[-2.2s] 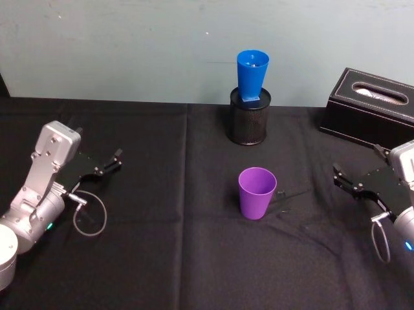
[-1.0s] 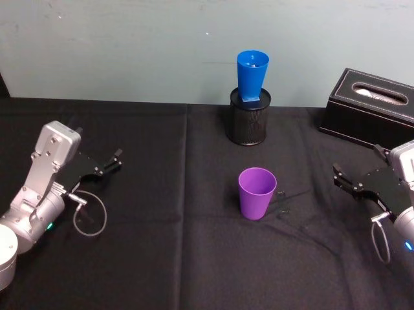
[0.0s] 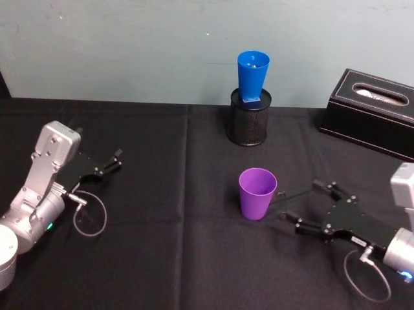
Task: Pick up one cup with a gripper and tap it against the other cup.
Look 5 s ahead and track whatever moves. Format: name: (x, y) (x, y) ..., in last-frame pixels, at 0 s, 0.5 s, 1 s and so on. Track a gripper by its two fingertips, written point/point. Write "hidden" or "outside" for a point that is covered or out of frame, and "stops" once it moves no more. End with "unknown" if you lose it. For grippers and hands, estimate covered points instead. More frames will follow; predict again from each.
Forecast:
purple plastic cup: (257, 192) (257, 192) (254, 191) (254, 190) (255, 189) (255, 189) (254, 189) (254, 189) (255, 175) (261, 149) (262, 140)
robot's right gripper: (289, 214)/(315, 185) (265, 217)/(288, 189) (248, 211)/(271, 183) (238, 202)/(262, 174) (237, 194)/(261, 167) (237, 194)/(262, 168) (237, 194)/(261, 168) (239, 191)/(258, 170) (241, 178)/(259, 157) (246, 151)/(264, 128) (247, 134)/(265, 112)

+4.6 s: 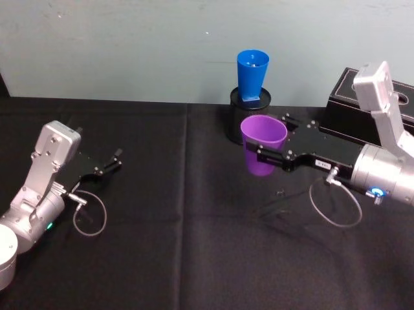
purple plastic cup: (263, 144) (262, 139) (262, 134) (262, 134) (262, 134) (262, 134) (262, 127) (254, 101) (253, 93) (252, 85) (252, 77)
robot's right gripper: (248, 145)/(266, 123) (247, 133)/(265, 111) (247, 133)/(265, 111) (247, 133)/(265, 111) (247, 133)/(265, 111) (247, 133)/(265, 111) (247, 125)/(266, 105) (240, 96)/(259, 79) (235, 87)/(254, 71) (238, 79)/(257, 64) (238, 72)/(257, 58)

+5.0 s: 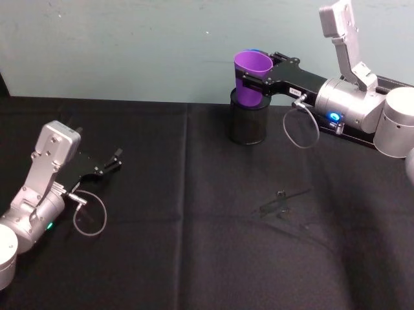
purple plastic cup: (252, 77) (252, 75) (252, 73) (254, 71) (256, 69) stops
robot's right gripper: (238, 72)/(257, 58) (238, 69)/(258, 55) (237, 67)/(258, 53) (240, 66)/(260, 51) (242, 64)/(263, 50) (242, 61)/(263, 47) stops

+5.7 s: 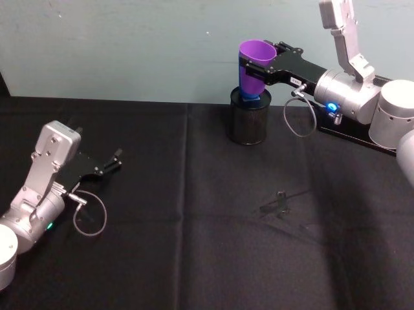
purple plastic cup: (256, 67) (255, 76) (254, 86) (258, 121) (258, 156) (257, 176) (257, 181) (258, 185) stops
robot's right gripper: (242, 60)/(263, 47) (238, 67)/(257, 52) (240, 78)/(259, 62) (246, 123)/(262, 102) (244, 161)/(259, 138) (244, 182)/(258, 159) (243, 187)/(257, 165) (242, 189)/(258, 164) (241, 191)/(260, 162) (241, 173)/(263, 143) (268, 130)/(298, 108)

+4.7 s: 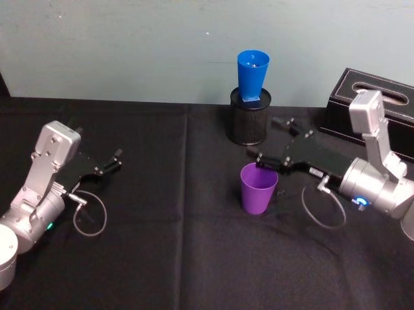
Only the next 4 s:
robot's right gripper: (248, 151)/(272, 123) (278, 129)/(310, 111) (286, 131)/(319, 114) stops

